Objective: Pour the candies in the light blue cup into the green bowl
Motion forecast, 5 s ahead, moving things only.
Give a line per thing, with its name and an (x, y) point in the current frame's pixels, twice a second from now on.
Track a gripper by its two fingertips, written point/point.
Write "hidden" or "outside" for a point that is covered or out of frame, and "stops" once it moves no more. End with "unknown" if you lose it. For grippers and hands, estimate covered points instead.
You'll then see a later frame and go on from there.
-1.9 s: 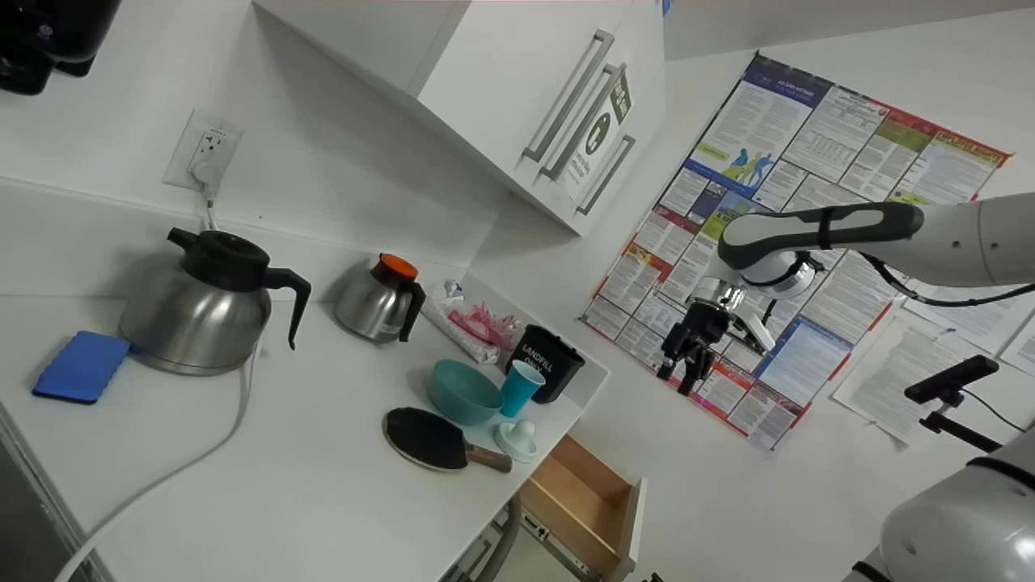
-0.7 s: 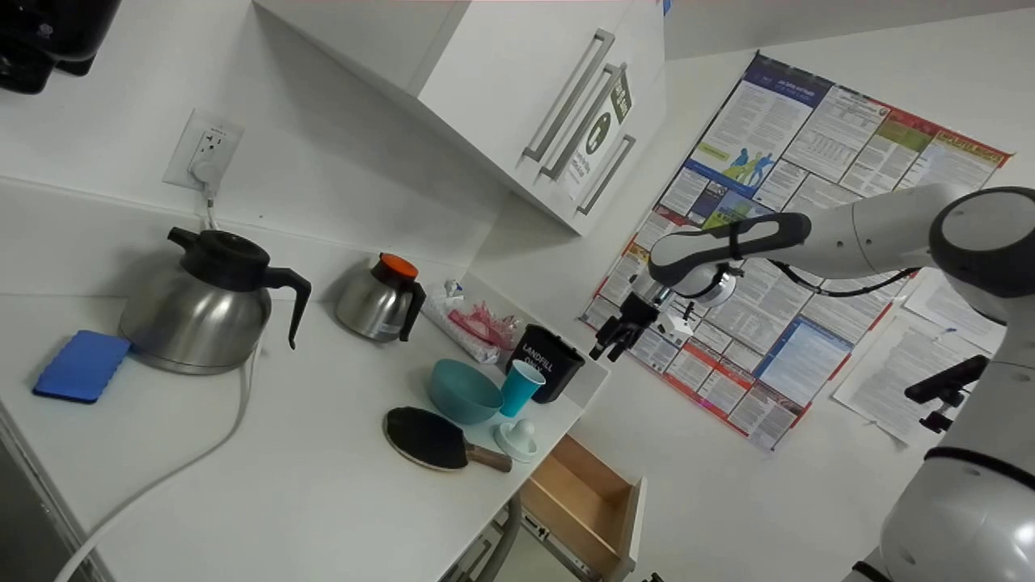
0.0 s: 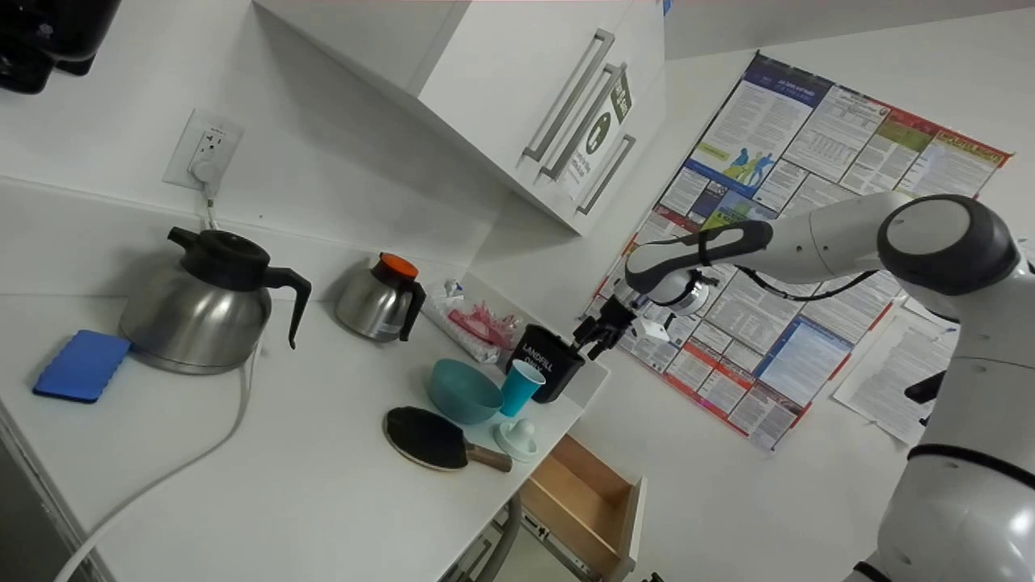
light blue cup: (519, 388) (519, 388) (519, 388) (519, 388) (519, 386) (522, 374) (527, 356) (529, 346) (525, 345) (521, 344) (511, 329)
gripper: (589, 357)/(571, 354) (572, 364)/(552, 360) (555, 373)/(535, 370) (544, 380)/(530, 379) (535, 379)/(532, 379) (534, 361)/(533, 361) (539, 331)/(538, 331) (534, 332)/(534, 334) (532, 336)/(531, 338) (528, 328)/(527, 329) (514, 308)/(514, 309)

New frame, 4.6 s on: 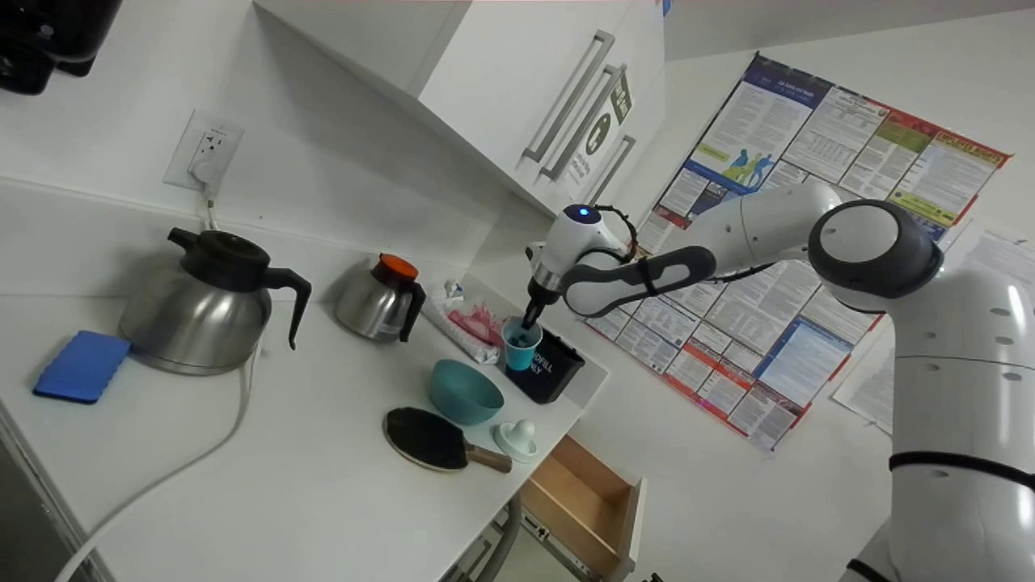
light blue cup: (521, 344) (509, 326) (501, 325) (494, 329) (487, 333) (482, 336) hidden hidden hidden (519, 336) (513, 335)
gripper: (525, 324)/(524, 325) (512, 306)/(511, 308) (505, 308)/(504, 310) (499, 319)/(498, 321) (492, 319)/(492, 321) (487, 316)/(486, 318) (505, 324)/(504, 327) (520, 325)/(520, 327) (516, 329)/(515, 331) (510, 331)/(510, 333) (505, 330)/(505, 333)

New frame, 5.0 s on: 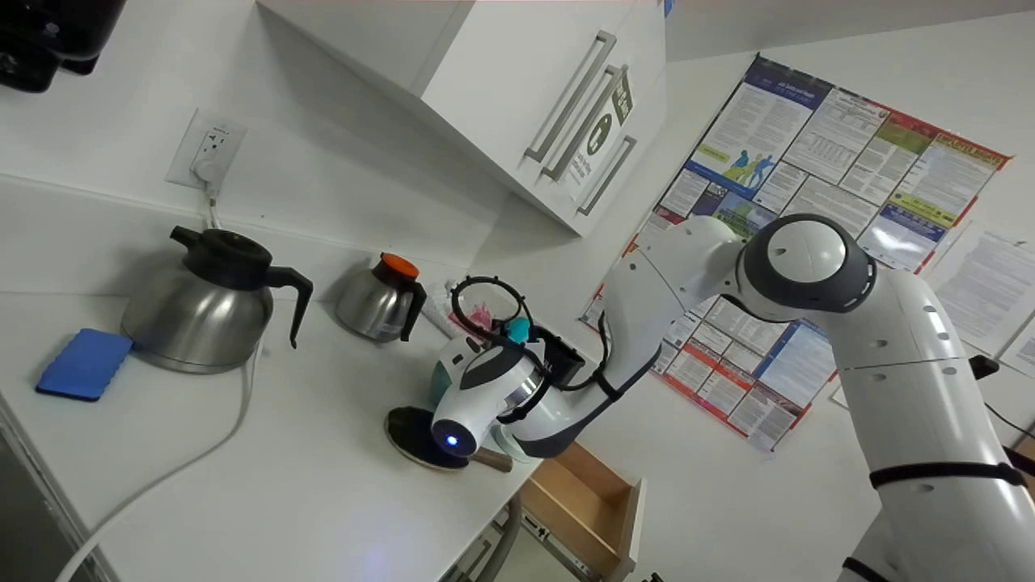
light blue cup: (513, 335) (513, 338) (500, 342) (505, 340) (522, 337) (534, 340) (529, 340) (519, 345) (511, 353) stops
gripper: (505, 330)/(505, 333) (503, 331)/(503, 334) (504, 329)/(503, 331) (509, 322)/(508, 324) (536, 322)/(534, 323) (551, 329)/(549, 330) (547, 331)/(545, 331) (535, 339)/(534, 339) (529, 350)/(527, 350) stops

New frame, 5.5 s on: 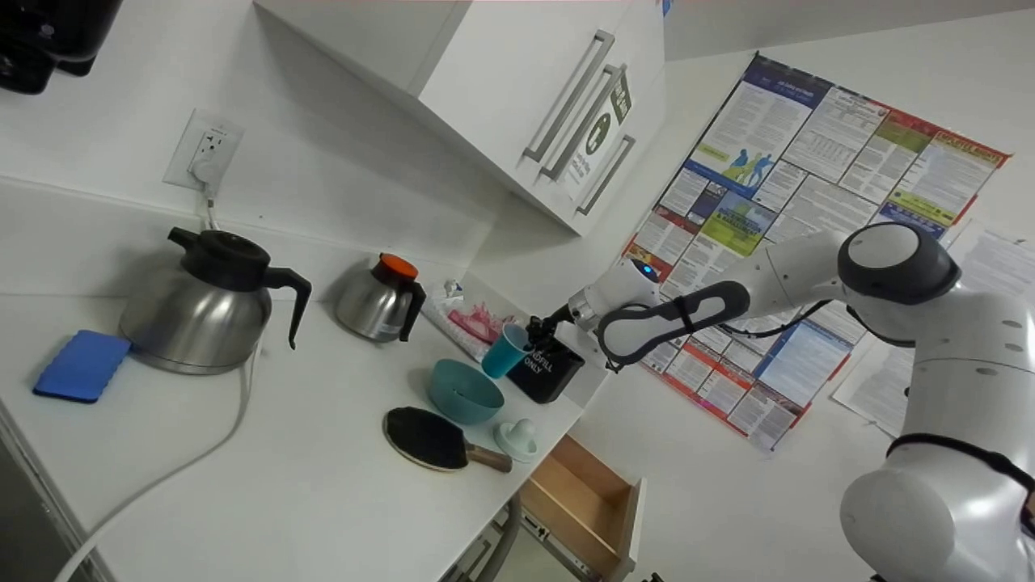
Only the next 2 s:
light blue cup: (506, 351) (518, 352) (521, 364) (516, 375) (513, 380)
gripper: (527, 351)/(525, 349) (538, 351)/(537, 350) (541, 363)/(539, 362) (534, 374)/(532, 373) (535, 378)/(525, 372)

